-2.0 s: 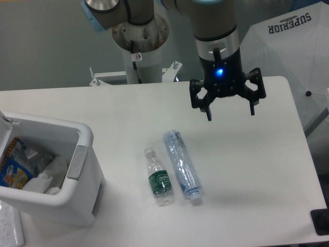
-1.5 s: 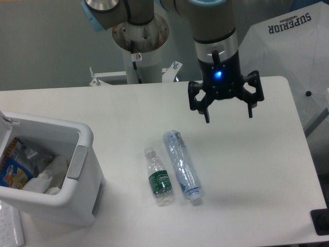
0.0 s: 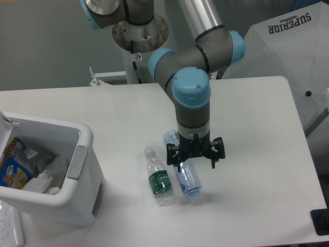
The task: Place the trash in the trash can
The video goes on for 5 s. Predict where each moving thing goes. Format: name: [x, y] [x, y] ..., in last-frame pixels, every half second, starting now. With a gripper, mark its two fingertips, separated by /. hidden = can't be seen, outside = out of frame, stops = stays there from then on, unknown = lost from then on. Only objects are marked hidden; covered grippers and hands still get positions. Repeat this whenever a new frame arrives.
clear blue plastic bottle: [182, 167] [182, 167] [182, 167] [182, 167] [184, 167] [185, 167] [187, 167] [188, 167] [189, 168] [193, 169] [207, 176]
gripper: [212, 167]/[181, 170] [212, 172]/[183, 175] [210, 177]/[182, 181] [207, 178]/[180, 183] [209, 179]/[182, 185] [204, 180]/[183, 184] [203, 180]/[184, 185] [204, 182]/[184, 186] [205, 183]/[186, 186] [208, 184]/[189, 188] [231, 192]/[209, 197]

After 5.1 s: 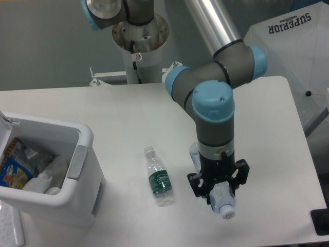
clear blue plastic bottle: [210, 178] [216, 177] [210, 173] [190, 170] [160, 163] [119, 158] [71, 159] [33, 162] [37, 173] [45, 180] [45, 180]
gripper: [233, 196]/[210, 202] [242, 194]/[216, 202] [231, 181]/[200, 189] [214, 184]/[177, 191] [175, 175]/[136, 181] [143, 160]/[101, 165] [77, 164]/[35, 164] [41, 171]/[2, 169] [31, 176]/outside [44, 174]/outside [170, 170]/[127, 180]

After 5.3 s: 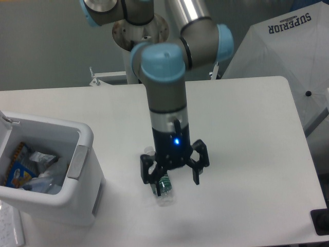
gripper: [197, 182]/[163, 192] [193, 183]/[163, 193] [187, 185]/[159, 194] [181, 188]/[154, 197] [179, 189]/[153, 197] [177, 190]/[155, 197] [176, 190]/[155, 197] stops

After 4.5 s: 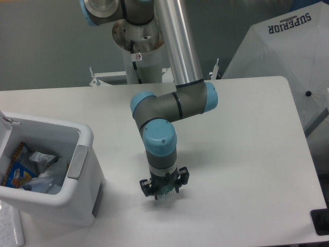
green-label plastic bottle: [160, 177] [161, 177] [162, 177] [165, 179] [171, 184] [179, 188] [188, 185] [192, 174] [129, 161] [46, 162] [47, 166]
gripper: [177, 191]/[157, 197] [177, 192]/[158, 198] [178, 192]/[159, 198] [181, 195]/[162, 201] [186, 200]/[165, 206] [198, 207]/[175, 214] [211, 202]/[185, 210] [214, 183]/[183, 193] [152, 170]/[117, 177] [66, 167]/[27, 170] [33, 179]/outside

